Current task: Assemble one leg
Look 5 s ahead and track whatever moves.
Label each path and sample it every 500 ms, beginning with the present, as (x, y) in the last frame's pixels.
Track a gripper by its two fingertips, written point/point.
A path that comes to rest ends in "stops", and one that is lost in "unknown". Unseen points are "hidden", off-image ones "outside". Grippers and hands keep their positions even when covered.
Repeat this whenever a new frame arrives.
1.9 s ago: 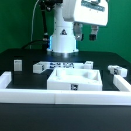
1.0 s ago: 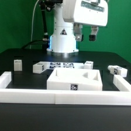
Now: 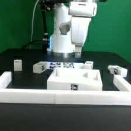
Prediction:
white square tabletop: (75, 80) (75, 80) (75, 80) (75, 80) (76, 80) (79, 81) (82, 82) (87, 83) (94, 84) (96, 85) (96, 85)
gripper: (78, 57)/(79, 52) (80, 68)/(80, 65) (79, 76)/(80, 72) (79, 76)/(80, 73) (79, 74)/(79, 74) (79, 74)/(79, 74) (80, 75)/(80, 75) (86, 77)/(86, 76) (90, 78)/(90, 78) (92, 79)/(92, 78) (93, 81)/(91, 77)

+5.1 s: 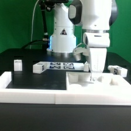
gripper: (93, 81)/(91, 76) (93, 81)/(91, 75) (99, 62)/(99, 59) (98, 62)/(102, 60) (109, 62)/(121, 61) (116, 63)/(129, 61) (115, 63)/(128, 62) (114, 65)/(127, 64) (114, 70)/(127, 69) (113, 73)/(126, 72) (115, 73)/(124, 72)

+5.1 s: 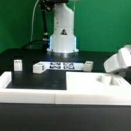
white table leg with tags: (117, 71) (117, 69) (115, 64) (113, 55) (113, 52) (113, 53) (111, 52) (111, 56) (118, 58) (123, 63) (124, 69)
gripper: (115, 73)/(123, 72) (116, 73)/(122, 72) (111, 53)/(118, 52) (112, 54)/(119, 53) (112, 47)/(119, 47) (112, 50)/(119, 50) (107, 48)/(116, 47) (108, 51)/(117, 51) (114, 53)/(123, 53) (120, 58)/(129, 58) (121, 65)/(130, 64)

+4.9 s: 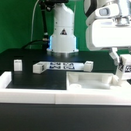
white table leg with tags: (125, 69) (119, 69) (120, 71) (120, 73) (119, 73) (117, 73) (115, 73) stops
gripper: (121, 64)/(130, 64) (116, 64)/(125, 64) (115, 66)/(124, 66) (116, 69)/(125, 69) (113, 69)/(122, 69) (108, 70)/(126, 70) (105, 69)/(125, 68) (105, 63)/(124, 62) (104, 65)/(124, 63) (103, 66)/(123, 63) (109, 65)/(118, 64)

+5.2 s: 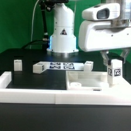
white table leg with tags: (115, 73) (118, 73) (117, 73) (116, 73) (116, 73) (116, 73) (116, 74) (114, 74) (115, 74) (117, 75) (118, 75)
gripper: (110, 65)/(119, 64) (114, 65)/(125, 65) (114, 64)/(124, 66) (107, 64)/(129, 66) (106, 65)/(129, 65) (108, 66)/(126, 64) (107, 66)/(120, 63) (111, 65)/(117, 64) (109, 65)/(119, 64) (111, 65)/(122, 65) (113, 64)/(124, 66)

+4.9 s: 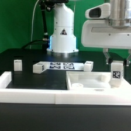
gripper: (113, 64)/(124, 66) (118, 64)/(127, 66) (114, 63)/outside (110, 64)/outside (109, 65)/outside (109, 69)/(128, 66) (111, 69)/(124, 66) (112, 68)/(122, 67) (113, 68)/(124, 68) (115, 68)/(125, 69) (116, 68)/(125, 69)

